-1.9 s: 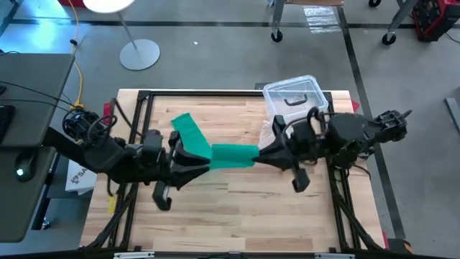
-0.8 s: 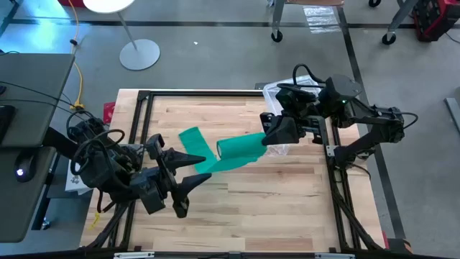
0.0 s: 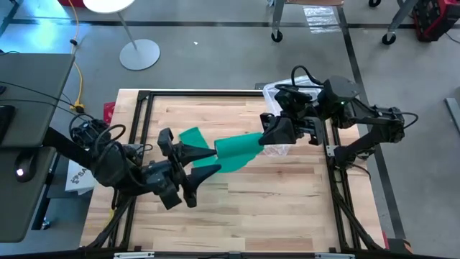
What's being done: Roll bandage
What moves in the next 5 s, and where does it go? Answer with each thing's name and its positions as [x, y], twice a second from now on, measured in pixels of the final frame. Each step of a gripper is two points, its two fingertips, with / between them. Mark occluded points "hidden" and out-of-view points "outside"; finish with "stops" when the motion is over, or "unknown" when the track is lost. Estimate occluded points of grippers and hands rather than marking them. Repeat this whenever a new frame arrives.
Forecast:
green elastic bandage: [223, 150] [221, 154] [219, 158] [220, 159] stops
robot's left gripper: [218, 152]/[223, 165] [205, 151]/[211, 166] [200, 122]/[201, 137] [217, 169]/[217, 180] [215, 161]/[216, 168] [226, 166]/[226, 169] [227, 166]/[227, 169] [227, 170]/[226, 172] [231, 165]/[230, 167] [234, 171]/[234, 172] [225, 159]/[225, 159]
robot's right gripper: [257, 142]/[257, 142] [254, 145]/[254, 145] [250, 151]/[250, 151] [266, 158]/[266, 158] [270, 157]/[270, 157] [268, 155]/[268, 155] [267, 157]/[267, 157] [265, 159]/[265, 159] [263, 160]/[263, 160] [264, 161]/[261, 160] [261, 162]/[254, 155]

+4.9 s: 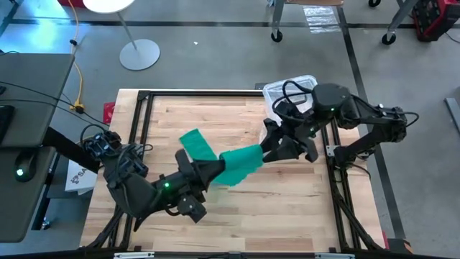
green elastic bandage: [223, 160] [223, 157] [225, 152] [226, 147] [228, 148] [240, 154] [246, 157] [244, 158] [243, 159] [236, 159] [231, 161]
robot's left gripper: [226, 161]/[226, 161] [223, 159]/[223, 159] [221, 152]/[222, 152] [217, 141]/[217, 142] [204, 131]/[204, 131] [204, 125]/[204, 125] [207, 134]/[207, 134] [206, 129]/[206, 130] [205, 124]/[205, 124] [202, 131]/[202, 131] [198, 151]/[198, 152]
robot's right gripper: [262, 162]/[255, 156] [270, 150]/[262, 143] [252, 159]/[245, 149] [242, 161]/[242, 161] [257, 183]/[257, 183] [279, 196]/[279, 196] [313, 180]/[313, 180] [291, 205]/[291, 205] [265, 204]/[265, 204] [248, 173]/[247, 173] [249, 158]/[244, 149]

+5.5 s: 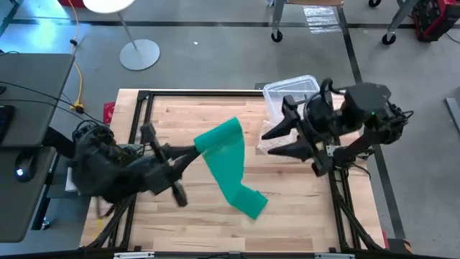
green elastic bandage: [230, 165] [234, 154] [237, 150] [240, 156] [241, 160] [235, 163] [230, 167] stops
robot's left gripper: [204, 144]/[204, 145] [212, 116]/[212, 116] [219, 116]/[220, 116] [228, 138]/[228, 138] [221, 140]/[221, 140] [213, 146]/[213, 146] [205, 152]/[205, 153] stops
robot's right gripper: [266, 152]/[260, 140] [235, 158]/[235, 143] [245, 124]/[253, 108] [262, 142]/[260, 127] [257, 162]/[252, 145] [265, 165]/[262, 149] [277, 162]/[275, 149] [272, 157]/[259, 148] [269, 153]/[259, 140] [256, 169]/[244, 149] [264, 163]/[256, 144]

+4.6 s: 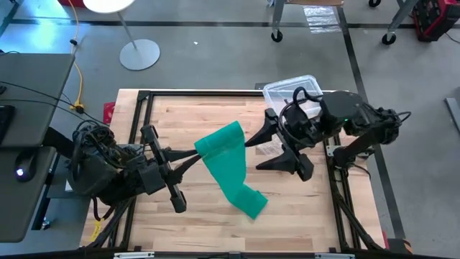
green elastic bandage: [229, 165] [228, 165] [228, 165] [230, 164] [232, 162] [234, 161] [235, 165] [236, 173] [245, 174] [256, 170] [270, 168]
robot's left gripper: [204, 150]/[204, 151] [203, 150]/[204, 150] [203, 149]/[203, 149] [208, 150]/[208, 151] [212, 143]/[212, 144] [213, 140]/[213, 141] [209, 140]/[209, 141] [209, 138]/[209, 138] [202, 139]/[203, 140] [208, 163]/[211, 174] [248, 167]/[247, 184]
robot's right gripper: [256, 166]/[246, 146] [266, 166]/[258, 147] [261, 163]/[255, 145] [240, 165]/[232, 146] [226, 166]/[219, 151] [222, 159]/[222, 158] [230, 172]/[230, 172] [228, 176]/[228, 176] [228, 171]/[228, 171] [248, 164]/[248, 164] [277, 175]/[277, 175]

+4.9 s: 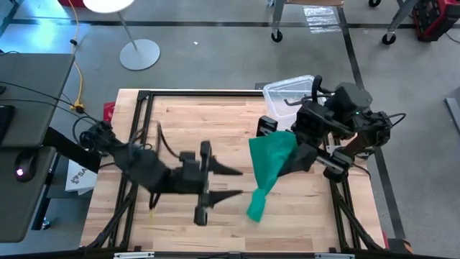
green elastic bandage: [270, 166] [270, 175] [270, 184] [268, 188] [266, 186] [275, 187] [278, 185] [276, 183] [267, 184] [239, 190] [231, 205]
robot's left gripper: [244, 173]/[244, 190] [257, 164]/[252, 181] [234, 151]/[231, 171] [250, 162]/[246, 183] [255, 161]/[251, 183] [256, 177]/[251, 198] [261, 171]/[257, 193] [260, 176]/[257, 190] [240, 187]/[240, 188] [201, 197]/[200, 198] [200, 178]/[199, 178]
robot's right gripper: [276, 174]/[276, 174] [276, 193]/[276, 193] [267, 196]/[267, 196] [281, 197]/[281, 197] [269, 197]/[269, 197] [269, 193]/[269, 193] [262, 183]/[262, 183] [262, 182]/[262, 182] [262, 184]/[262, 184] [253, 177]/[245, 172] [260, 153]/[256, 145]

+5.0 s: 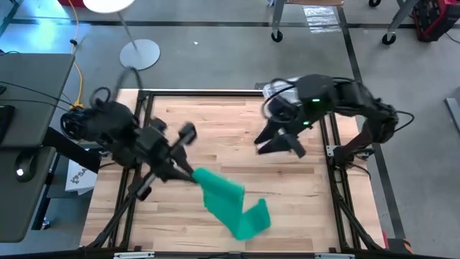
green elastic bandage: [231, 205] [236, 164] [236, 168] [236, 171] [235, 171] [233, 170] [233, 171] [234, 171] stops
robot's left gripper: [200, 178]/[199, 178] [213, 133]/[213, 134] [216, 140]/[216, 141] [215, 143]/[215, 144] [215, 143]/[215, 144] [214, 145]/[214, 146] [210, 137]/[208, 149] [196, 130]/[195, 141] [208, 136]/[207, 145] [217, 135]/[216, 142] [225, 137]/[225, 139]
robot's right gripper: [260, 153]/[256, 145] [270, 152]/[266, 136] [266, 145]/[264, 130] [254, 151]/[252, 136] [251, 146]/[248, 135] [240, 145]/[239, 138] [239, 139]/[239, 139] [240, 141]/[240, 141] [246, 145]/[246, 145] stops

